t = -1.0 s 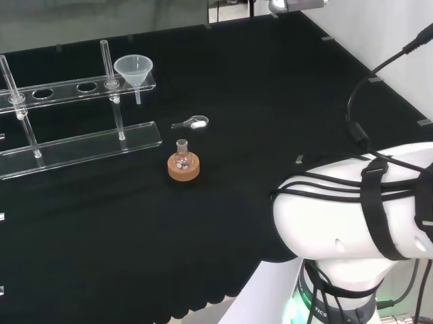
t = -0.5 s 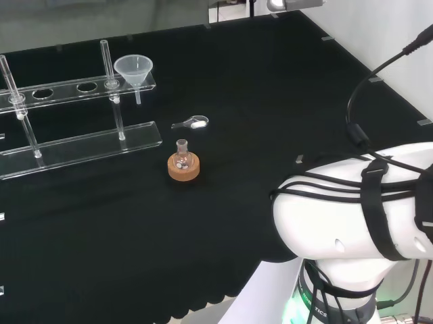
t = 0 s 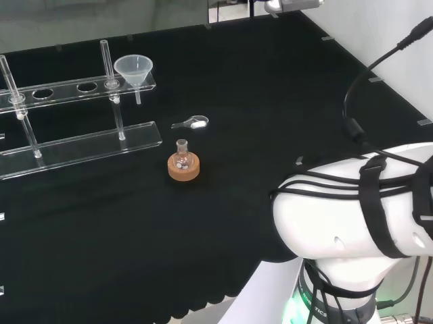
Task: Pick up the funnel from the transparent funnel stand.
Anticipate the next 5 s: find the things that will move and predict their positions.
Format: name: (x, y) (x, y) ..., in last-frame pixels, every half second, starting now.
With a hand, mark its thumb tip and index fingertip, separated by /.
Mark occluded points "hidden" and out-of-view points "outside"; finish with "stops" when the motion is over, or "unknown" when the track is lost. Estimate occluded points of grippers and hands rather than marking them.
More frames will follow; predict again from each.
robot hand: outside outside outside (124, 9)/(180, 11) (105, 20)/(162, 19) (88, 37)/(145, 30) (98, 54)/(148, 37) (109, 70)/(151, 43) (117, 78)/(152, 48) (122, 83)/(152, 53) (122, 87)/(150, 56)

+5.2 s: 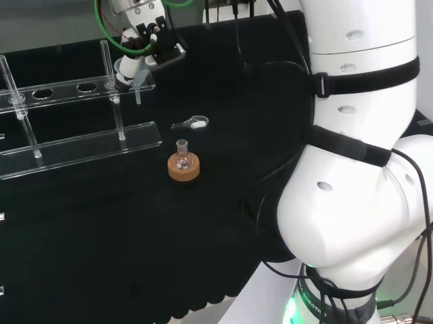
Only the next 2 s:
robot hand: (122, 88)/(150, 57) (128, 86)/(147, 61) (129, 86)/(145, 63) (128, 87)/(142, 64) (127, 88)/(141, 64)

